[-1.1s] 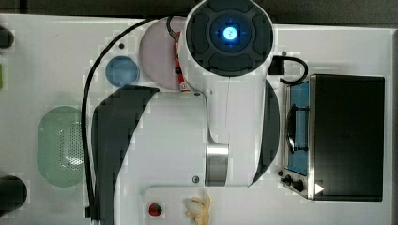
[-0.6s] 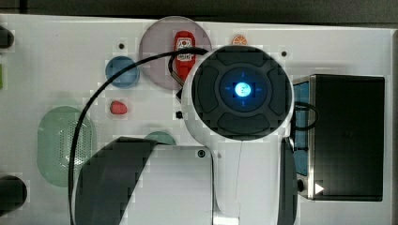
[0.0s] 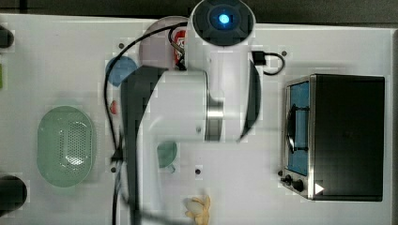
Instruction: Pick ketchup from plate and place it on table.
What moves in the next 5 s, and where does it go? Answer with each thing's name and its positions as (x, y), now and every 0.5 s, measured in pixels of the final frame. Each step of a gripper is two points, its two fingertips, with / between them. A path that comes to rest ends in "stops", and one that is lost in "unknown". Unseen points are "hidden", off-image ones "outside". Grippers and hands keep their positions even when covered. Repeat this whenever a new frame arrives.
red ketchup bottle: (185, 61) (185, 61) hidden hidden hidden hidden hidden (192, 72) hidden hidden hidden
gripper: (219, 100)/(190, 79) (210, 97)/(182, 88) (203, 77)/(177, 71) (200, 65)/(175, 62) (200, 69)/(176, 65) (198, 58)/(179, 55) (199, 62)/(182, 59) (205, 67)/(185, 62) (240, 66)/(213, 57) (244, 117)/(222, 108) (227, 142)/(208, 135)

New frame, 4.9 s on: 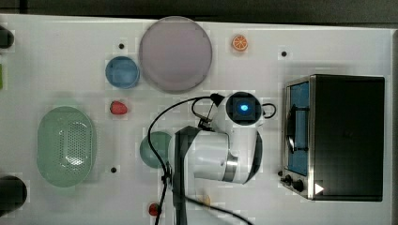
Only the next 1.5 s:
gripper: (229, 139)/(210, 132) (224, 139)/(202, 131) (230, 128)/(204, 118) (236, 110)/(207, 88)

